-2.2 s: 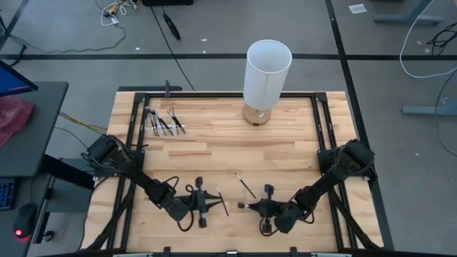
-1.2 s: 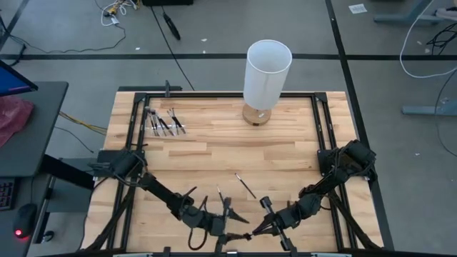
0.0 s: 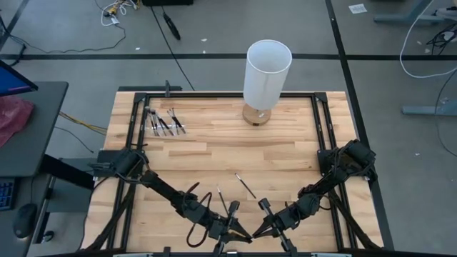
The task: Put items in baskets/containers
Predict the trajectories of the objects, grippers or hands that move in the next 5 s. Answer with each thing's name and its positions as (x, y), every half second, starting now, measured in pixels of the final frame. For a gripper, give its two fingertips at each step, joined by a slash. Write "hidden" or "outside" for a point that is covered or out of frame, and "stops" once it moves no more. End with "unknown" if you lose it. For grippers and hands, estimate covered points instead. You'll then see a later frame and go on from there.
large fluffy makeup brush: (259, 234) (254, 225) (226, 197) (180, 150) hidden hidden (150, 120) stops
robot's left gripper: (251, 241)/(250, 244) (250, 240)/(250, 241) (234, 202)/(234, 202) (184, 140)/(184, 140) (154, 109)/(154, 109) (148, 105)/(149, 105) (147, 115)/(148, 115) (143, 118)/(145, 118) (143, 119)/(146, 119) (139, 116)/(147, 116) (163, 116)/(171, 119)
robot's right gripper: (254, 237)/(254, 237) (251, 235)/(250, 232) (258, 214)/(257, 207) (257, 213)/(256, 207) (256, 211)/(255, 206) (256, 211)/(255, 206) (256, 212)/(256, 207) (256, 212)/(256, 206) (256, 212)/(256, 206) (256, 212)/(256, 206) (254, 207)/(254, 202)

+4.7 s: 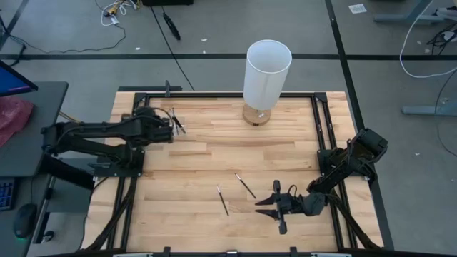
thin black makeup brush: (246, 186) (246, 186) (246, 186) (246, 184) (246, 183) (246, 197) (245, 212) (247, 221) (247, 222) (248, 223) (230, 200)
robot's left gripper: (143, 112)/(152, 112) (182, 135)/(189, 140) (207, 168)/(212, 174) (209, 170)/(214, 177) (209, 171)/(215, 178) (208, 175)/(213, 182) (216, 194)/(218, 204) (230, 216)/(229, 227) (239, 222)/(239, 232) (239, 227)/(239, 228) (228, 208)/(228, 209)
robot's right gripper: (255, 210)/(255, 205) (252, 202)/(253, 196) (241, 191)/(245, 183) (242, 182)/(245, 178) (244, 180)/(245, 179) (246, 187)/(246, 187) (238, 215)/(238, 215) (240, 223)/(240, 223) (241, 225)/(241, 224) (241, 225)/(241, 225) (240, 210)/(240, 203)

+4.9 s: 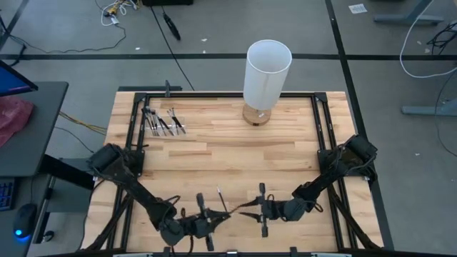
thin black makeup brush: (238, 208) (197, 167) hidden hidden hidden hidden (156, 123) (155, 123) (154, 123) hidden (154, 123)
robot's left gripper: (232, 214)/(232, 214) (201, 168)/(201, 168) (165, 127)/(166, 127) (152, 114)/(152, 115) (156, 115)/(157, 115) (159, 117)/(160, 117) (162, 119)/(163, 120) (160, 118)/(161, 118) (153, 114)/(160, 115) (171, 127)/(178, 131) (198, 164)/(203, 171)
robot's right gripper: (239, 214)/(239, 208) (240, 209)/(240, 201) (239, 207)/(239, 199) (238, 205)/(239, 197) (238, 205)/(239, 197) (238, 205)/(239, 197) (238, 205)/(239, 197) (238, 205)/(239, 197) (238, 205)/(239, 197) (237, 204)/(239, 197) (224, 202)/(228, 191)

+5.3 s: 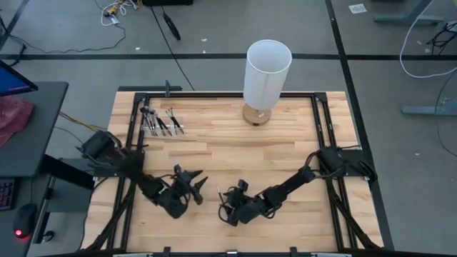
thin white-tipped makeup brush: (223, 201) (224, 200) (228, 196) (230, 193) (231, 191) (232, 188) (231, 188) (233, 199) (235, 213) stops
robot's left gripper: (203, 171)/(208, 177) (206, 169)/(211, 175) (206, 170)/(211, 176) (206, 170)/(211, 176) (206, 170)/(211, 175) (206, 170)/(211, 175) (206, 170)/(211, 175) (207, 178)/(211, 185) (213, 196)/(214, 205) (229, 209)/(229, 220) (227, 215)/(228, 225)
robot's right gripper: (219, 203)/(223, 193) (220, 200)/(222, 192) (228, 195)/(230, 187) (232, 191)/(235, 184) (231, 189)/(234, 182) (231, 187)/(231, 185) (231, 185)/(231, 185) (233, 189)/(233, 189) (229, 210)/(229, 210) (230, 215)/(230, 214) (230, 217)/(230, 216)

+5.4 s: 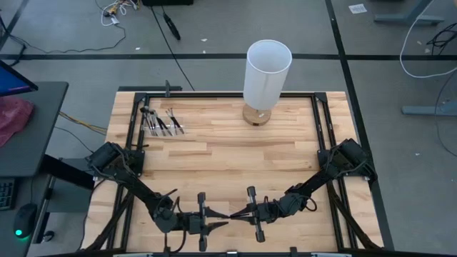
thin white-tipped makeup brush: (236, 216) (214, 187) (193, 157) (172, 127) (169, 123) stops
robot's left gripper: (228, 217)/(228, 223) (223, 209)/(223, 210) (200, 164)/(201, 164) (173, 122)/(174, 122) (167, 112)/(168, 112) (173, 117)/(173, 117) (172, 118)/(173, 119) (170, 117)/(174, 118) (174, 106)/(181, 109) (186, 129)/(191, 135) (196, 160)/(201, 167)
robot's right gripper: (230, 217)/(230, 216) (231, 207)/(231, 204) (234, 205)/(235, 200) (232, 202)/(233, 197) (232, 202)/(233, 197) (232, 204)/(233, 199) (232, 204)/(233, 199) (232, 204)/(233, 199) (232, 203)/(232, 198) (232, 205)/(232, 200) (242, 212)/(242, 207)

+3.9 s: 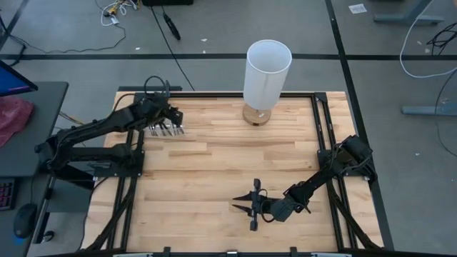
robot's left gripper: (170, 106)/(177, 109) (185, 122)/(190, 128) (194, 157)/(198, 164) (200, 163)/(204, 171) (202, 153)/(206, 159) (203, 138)/(205, 140) (191, 132)/(191, 132) (175, 132)/(175, 133) (175, 139)/(175, 139) (179, 143)/(179, 143) (179, 144)/(179, 145)
robot's right gripper: (232, 204)/(233, 199) (231, 204)/(232, 199) (238, 214)/(238, 208) (264, 200)/(263, 200) (277, 177)/(277, 177) (280, 165)/(280, 165) (281, 154)/(281, 154) stops

